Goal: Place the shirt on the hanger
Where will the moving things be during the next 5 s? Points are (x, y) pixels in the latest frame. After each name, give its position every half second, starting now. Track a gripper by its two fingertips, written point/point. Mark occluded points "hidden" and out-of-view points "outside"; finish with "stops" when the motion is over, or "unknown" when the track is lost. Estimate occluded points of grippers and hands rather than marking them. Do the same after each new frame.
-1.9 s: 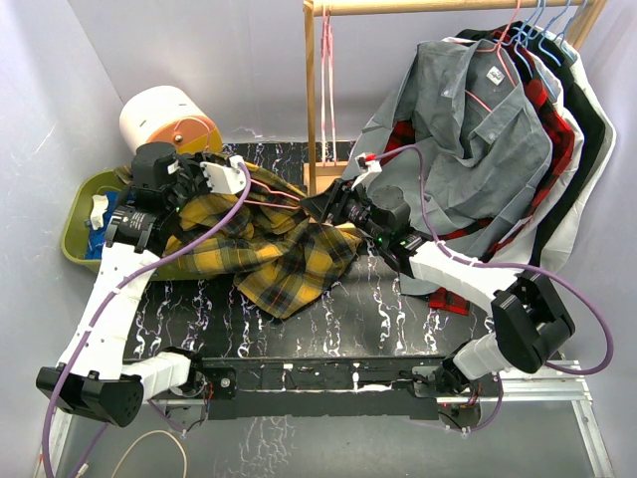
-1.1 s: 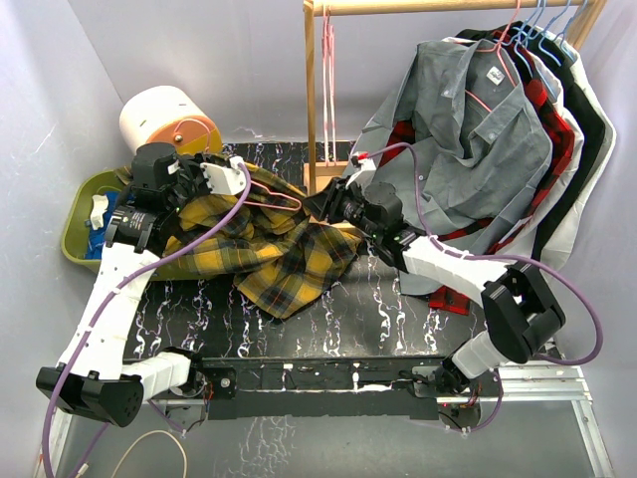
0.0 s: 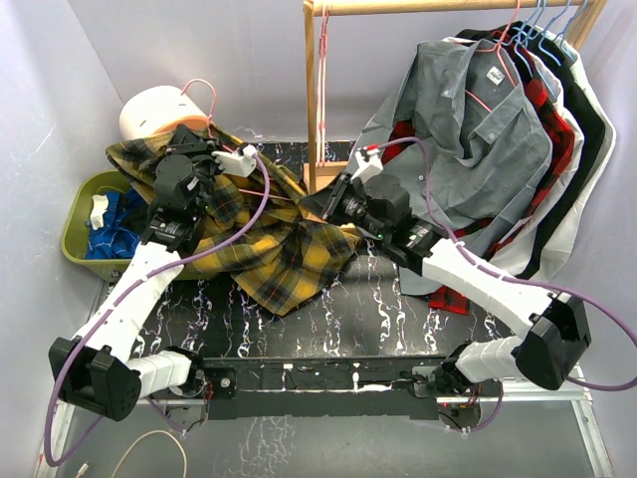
yellow plaid shirt: (247, 221) (247, 231) (257, 229) (257, 234) (261, 245) (261, 251) stops
pink wire hanger: (207, 157) (203, 164) (223, 191) (231, 195) (242, 216) (246, 223) (250, 224) (252, 224) (253, 224) (253, 223) (253, 219)
robot's left gripper: (179, 126)/(180, 128) (189, 143)/(192, 146) (228, 189)/(231, 192) (235, 193)/(237, 197) (242, 206)/(243, 210) (247, 215)/(247, 219) (249, 213)/(249, 217) (253, 214)/(254, 218) (254, 214)/(254, 218) (254, 213)/(254, 216) (252, 206)/(253, 210)
robot's right gripper: (300, 202)/(301, 202) (231, 215)/(233, 215) (245, 189)/(254, 191) (270, 273)/(282, 233) (328, 259)/(349, 217) (323, 243)/(333, 218) (314, 242)/(314, 238) (302, 238)/(305, 226) (306, 248)/(312, 227) (302, 242)/(303, 239) (293, 238)/(294, 235)

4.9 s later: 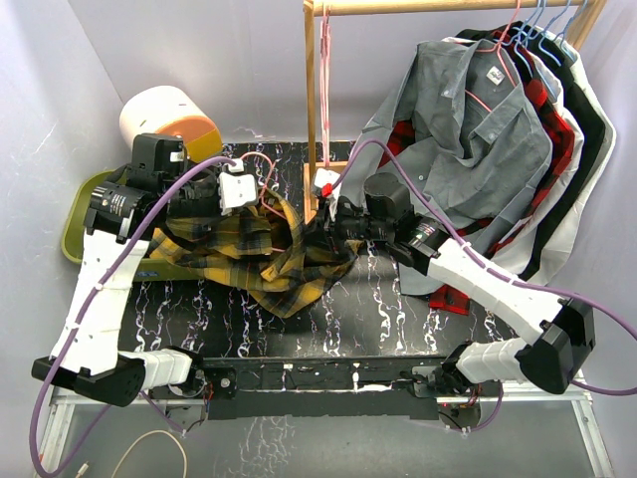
yellow plaid shirt: (259, 251) (260, 250) (272, 248) (285, 246) (328, 233) (349, 245) (362, 233) (377, 203) (384, 184) stops
pink wire hanger: (253, 219) (254, 219) (292, 225) (330, 229) (381, 190) (393, 172) (402, 138) (423, 93) (438, 65) (432, 75) (434, 78)
robot's left gripper: (252, 206)/(253, 209) (252, 207)/(253, 211) (240, 184)/(252, 224) (198, 133)/(231, 172) (153, 108)/(200, 128) (115, 126)/(165, 136) (131, 143)/(177, 152) (119, 167)/(164, 165) (107, 170)/(153, 165) (111, 177)/(156, 171) (117, 184)/(161, 176)
robot's right gripper: (295, 239)/(296, 236) (285, 235)/(285, 232) (326, 243)/(327, 241) (351, 263)/(353, 261) (399, 222)/(402, 221) (398, 192)/(401, 191) (427, 150)/(430, 150) (445, 109)/(448, 108) (449, 87)/(452, 87) (437, 97)/(440, 97) (450, 103)/(456, 103)

